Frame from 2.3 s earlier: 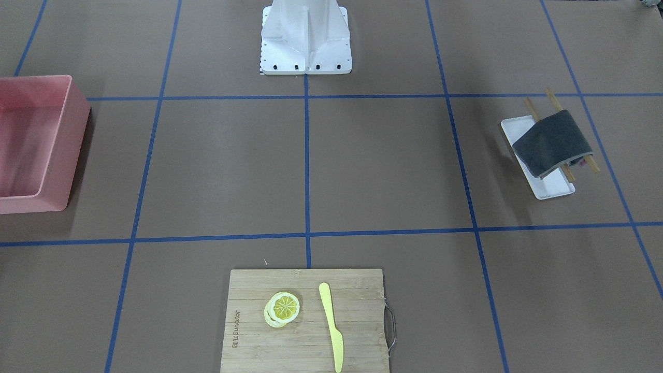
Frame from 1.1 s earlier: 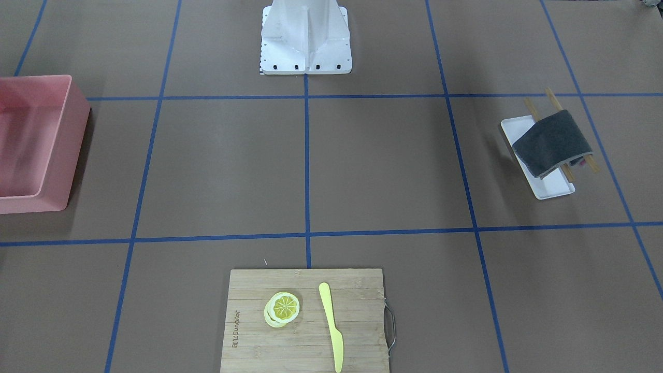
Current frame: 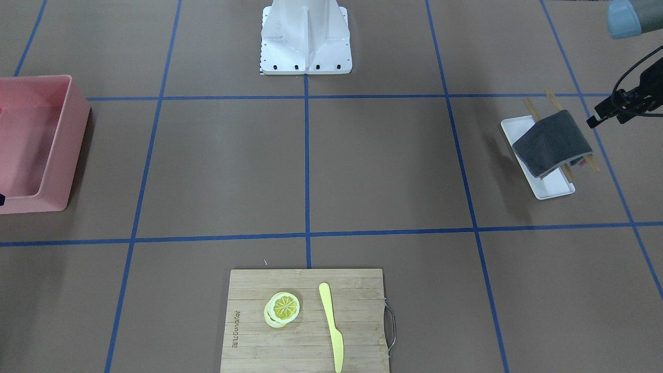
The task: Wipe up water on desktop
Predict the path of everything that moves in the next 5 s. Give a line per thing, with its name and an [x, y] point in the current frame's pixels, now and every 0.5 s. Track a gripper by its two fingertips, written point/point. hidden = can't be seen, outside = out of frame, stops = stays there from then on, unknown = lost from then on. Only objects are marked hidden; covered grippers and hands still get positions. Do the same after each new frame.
dark grey cloth: [551, 143] [551, 143] [551, 143] [551, 143] [551, 143] [551, 143] [549, 138] [534, 133] [448, 151] [376, 163] [340, 161]
robot's left gripper: [619, 121]/[590, 125] [599, 129]/[573, 133] [596, 134]/[574, 137] [592, 135]/[575, 138] [588, 136]/[575, 138] [585, 137]/[577, 138] [578, 136]/[578, 136] [557, 126]/[557, 126] [479, 141]/[478, 141] [381, 150]/[381, 150] [341, 154]/[340, 154]
robot's right gripper: outside [30, 205]/outside [37, 205]/outside [37, 205]/outside [37, 205]/outside [37, 206]/outside [38, 207]/outside [64, 210]/[20, 226] [150, 189]/[110, 207] [254, 149]/[215, 170] [313, 114]/[277, 136]

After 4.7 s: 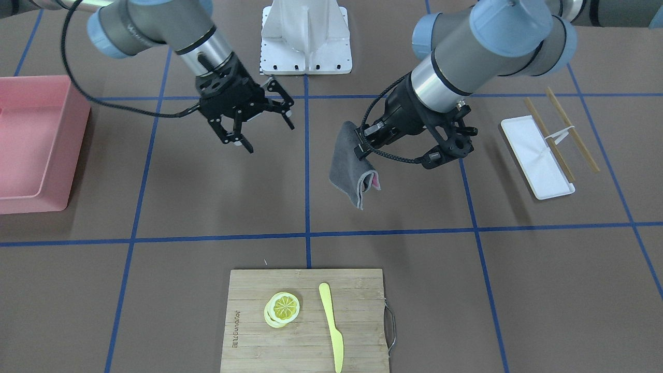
dark grey cloth: [352, 166] [331, 157] [310, 148] [311, 146] [312, 143] [303, 139] [250, 142] [210, 146] [170, 149] stops
robot's left gripper: [359, 154]/[359, 154] [333, 151]/[333, 151] [316, 135]/[315, 135] [304, 121]/[304, 121] [305, 120]/[305, 120] [317, 122]/[304, 126] [389, 150]/[358, 162] [447, 172]/[418, 185] [468, 179]/[441, 193] [477, 182]/[450, 196] [481, 184]/[455, 199]
robot's right gripper: [290, 129]/[252, 151] [318, 112]/[282, 135] [320, 118]/[283, 140] [325, 119]/[290, 142] [320, 127]/[306, 136] [310, 127]/[308, 129] [260, 134]/[258, 135] [196, 129]/[193, 129] [177, 133]/[175, 133] [254, 124]/[252, 124] [216, 127]/[214, 127]

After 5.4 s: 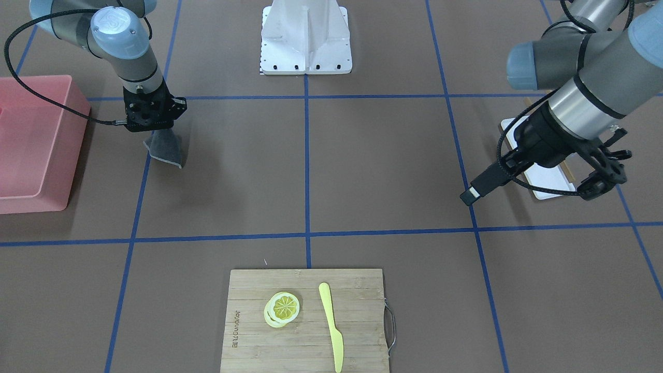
dark grey cloth: [165, 146] [239, 136] [204, 136] [159, 137] hidden hidden hidden [26, 138] stops
robot's left gripper: [491, 186]/[466, 201] [546, 190]/[518, 200] [635, 191]/[598, 192] [659, 189]/[620, 189] outside/[641, 188] outside/[646, 179] outside/[647, 168] outside/[650, 165] outside outside outside
robot's right gripper: [168, 125]/[165, 125] [243, 117]/[241, 117] [240, 119]/[238, 119] [151, 115]/[149, 116] [25, 105]/[22, 106] outside outside [0, 96]/outside outside outside outside

